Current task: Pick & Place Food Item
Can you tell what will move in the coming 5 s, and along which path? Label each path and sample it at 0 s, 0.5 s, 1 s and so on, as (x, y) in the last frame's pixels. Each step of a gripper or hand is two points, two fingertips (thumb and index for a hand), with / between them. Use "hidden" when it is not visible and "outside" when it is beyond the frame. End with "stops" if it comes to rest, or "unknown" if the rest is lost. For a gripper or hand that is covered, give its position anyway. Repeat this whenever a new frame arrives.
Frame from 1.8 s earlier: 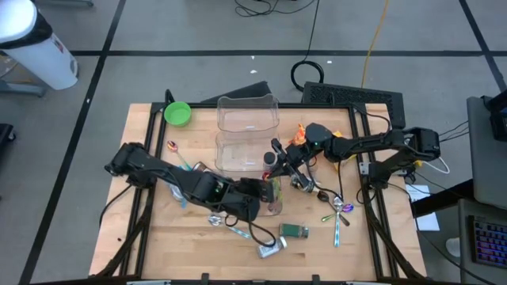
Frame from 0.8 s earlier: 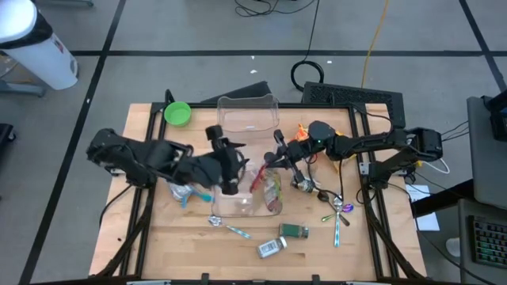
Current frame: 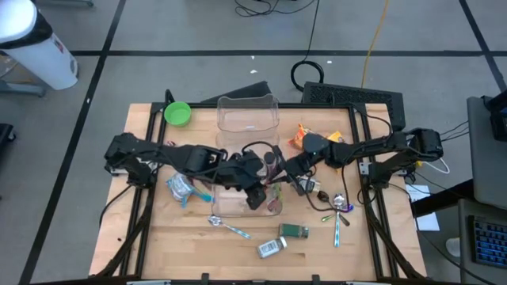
red and white snack packet: (262, 184) (260, 189) (258, 185) (257, 181) (256, 181) (256, 180) (258, 186) (260, 191) (261, 196) stops
robot's left gripper: (263, 178)/(268, 186) (254, 178)/(261, 185) (255, 176)/(261, 183) (252, 171)/(258, 179) (257, 177)/(257, 177) (251, 181)/(251, 181) (249, 180)/(249, 180) (265, 190)/(265, 190) (267, 193)/(267, 193) (266, 190)/(267, 190) (264, 188)/(270, 189)
robot's right gripper: (265, 183)/(265, 183) (266, 182)/(266, 182) (264, 173)/(264, 173) (264, 170)/(264, 170) (264, 170)/(264, 170) (273, 174)/(269, 165) (298, 188)/(293, 174) (312, 208)/(307, 196) (316, 215)/(310, 203) stops

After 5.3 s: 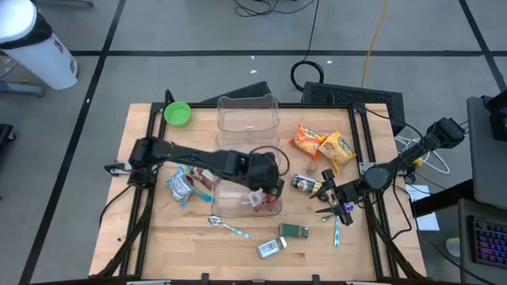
robot's left gripper: (264, 183)/(272, 185) (243, 160)/(249, 168) (227, 166)/(234, 173) (258, 175)/(261, 184) (272, 160)/(270, 169) (269, 152)/(267, 161) stops
robot's right gripper: (315, 212)/(310, 199) (314, 211)/(310, 198) (307, 191)/(306, 178) (303, 180)/(304, 168) (302, 182)/(303, 170) (300, 170)/(302, 159) (323, 174)/(325, 164) (336, 190)/(339, 182) (336, 196)/(338, 188) (337, 199)/(340, 192) (339, 198)/(341, 193)

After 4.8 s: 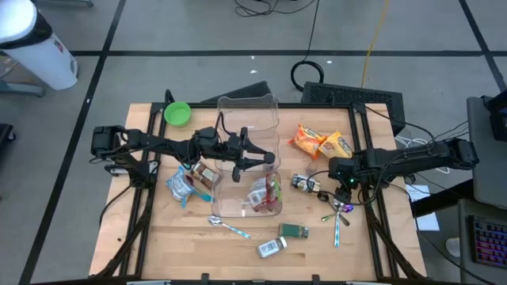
spoon with light blue handle: (337, 221) (335, 222) (333, 222) (314, 207) (295, 191) (278, 164) (261, 136) (253, 124) stops
robot's left gripper: (267, 153)/(266, 162) (267, 153)/(266, 162) (267, 153)/(266, 162) (267, 152)/(266, 161) (274, 150)/(274, 159) (273, 138)/(274, 147) (257, 122)/(260, 131) (236, 117)/(242, 125) (237, 118)/(243, 127) (243, 120)/(248, 128) (243, 116)/(248, 125)
robot's right gripper: (338, 199)/(341, 192) (341, 196)/(341, 195) (334, 196)/(334, 196) (324, 182)/(324, 182) (303, 167)/(303, 167) (295, 144)/(295, 144) (279, 116)/(279, 116) (269, 107)/(269, 107) (273, 106)/(273, 106) stops

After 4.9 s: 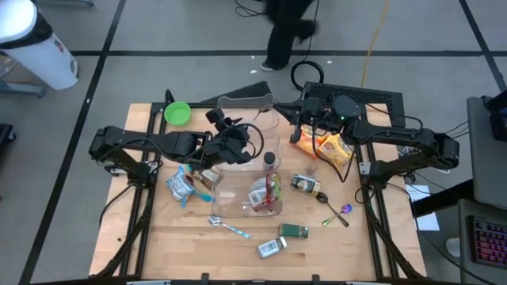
spoon with light blue handle: (252, 123) (253, 123) (253, 123) (253, 123) (252, 123) (250, 122) (245, 111) (242, 94) (246, 95) (250, 102) (249, 106)
black handheld camera: hidden hidden hidden hidden hidden hidden hidden hidden (222, 272) (237, 271) (242, 271)
human hand: outside outside outside outside outside outside outside outside (205, 283)/(211, 277) (217, 283)/(223, 275) (218, 283)/(225, 275)
robot's left gripper: (243, 117)/(248, 125) (244, 117)/(249, 126) (247, 120)/(252, 129) (249, 120)/(254, 129) (250, 122)/(250, 123) (248, 120)/(249, 122) (240, 110)/(240, 111) (231, 91)/(231, 93) (239, 101)/(239, 102) (249, 105)/(249, 106) (248, 106)/(248, 107)
robot's right gripper: (274, 105)/(274, 105) (274, 106)/(274, 106) (274, 106)/(274, 106) (274, 106)/(274, 106) (275, 106)/(275, 106) (274, 109)/(274, 105) (282, 105)/(287, 92) (284, 121)/(288, 108) (288, 148)/(290, 136) (295, 151)/(297, 140) (294, 152)/(297, 141)

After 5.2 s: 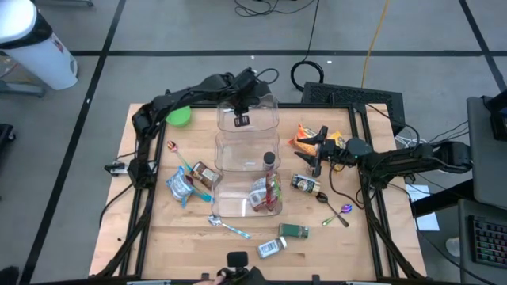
spoon with light blue handle: (249, 108) (250, 116) (250, 119) (250, 120) stops
human hand: (217, 283)/(224, 275) (219, 282)/(227, 273) (217, 281)/(227, 270) (216, 280)/(226, 268) (215, 280)/(226, 266) (215, 280)/(226, 267) (215, 280)/(226, 266) (221, 279)/(228, 262) outside outside outside
robot's left gripper: (246, 108)/(246, 109) (248, 116)/(248, 117) (246, 119)/(246, 120) (246, 120)/(246, 121) (249, 120)/(249, 121) (249, 123)/(249, 124) (249, 122)/(249, 125) (247, 108)/(248, 116) (242, 101)/(242, 110) (217, 95)/(216, 105) (201, 121)/(202, 130)

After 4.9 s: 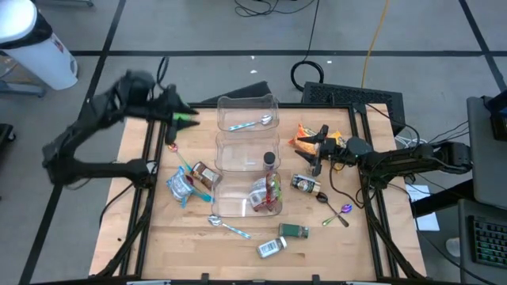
robot's left gripper: (200, 113)/(200, 123) (209, 136)/(208, 144) (200, 134)/(199, 142) (209, 144)/(208, 154) (205, 135)/(207, 144) (210, 133)/(212, 141) (214, 135)/(217, 144) stops
robot's right gripper: (295, 150)/(297, 139) (295, 149)/(297, 139) (293, 151)/(295, 143) (290, 151)/(292, 142) (288, 153)/(291, 144) (289, 152)/(292, 142) (291, 158)/(293, 147) (305, 164)/(307, 154) (306, 169)/(308, 159) (302, 169)/(305, 160) (308, 170)/(311, 161)

